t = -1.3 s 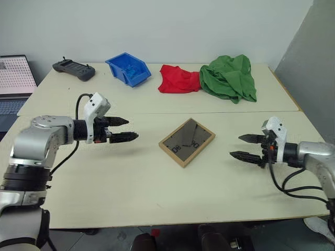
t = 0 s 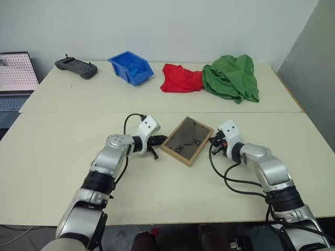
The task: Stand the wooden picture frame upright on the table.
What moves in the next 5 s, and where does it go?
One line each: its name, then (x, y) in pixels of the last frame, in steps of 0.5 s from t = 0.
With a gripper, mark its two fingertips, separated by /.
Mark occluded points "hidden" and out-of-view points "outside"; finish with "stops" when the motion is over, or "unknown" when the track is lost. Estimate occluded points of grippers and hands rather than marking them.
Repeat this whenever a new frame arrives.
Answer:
wooden picture frame: (187, 141) (185, 148) (184, 152) (184, 152) (182, 154) (181, 156) (177, 157) (172, 155) (173, 139) (175, 124) (176, 117)
left gripper: (167, 138)/(167, 139) (167, 158)/(167, 159) (168, 165)/(168, 167) (171, 164)/(170, 165) (176, 165)/(170, 171) (178, 168)/(172, 176) (180, 170)/(173, 178) (177, 171)/(172, 176) (177, 159)/(173, 164) (178, 148)/(174, 152) (178, 141)/(174, 145)
right gripper: (209, 139)/(209, 140) (205, 148)/(205, 150) (203, 150)/(203, 152) (200, 145)/(200, 147) (199, 150)/(199, 151) (198, 153)/(198, 155) (197, 155)/(197, 157) (204, 153)/(204, 154) (197, 136)/(195, 143) (190, 120)/(186, 132) (197, 104)/(191, 123)

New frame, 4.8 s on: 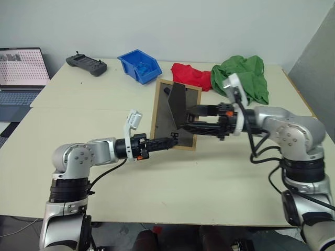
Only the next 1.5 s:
wooden picture frame: (176, 115) (175, 121) (181, 127) (188, 128)
left gripper: (178, 141)/(174, 144) (177, 143)/(173, 146) (183, 150)/(180, 153) (166, 132)/(163, 137)
right gripper: (186, 110)/(181, 125) (213, 94)/(206, 118) (190, 107)/(195, 123) (199, 112)/(202, 122)

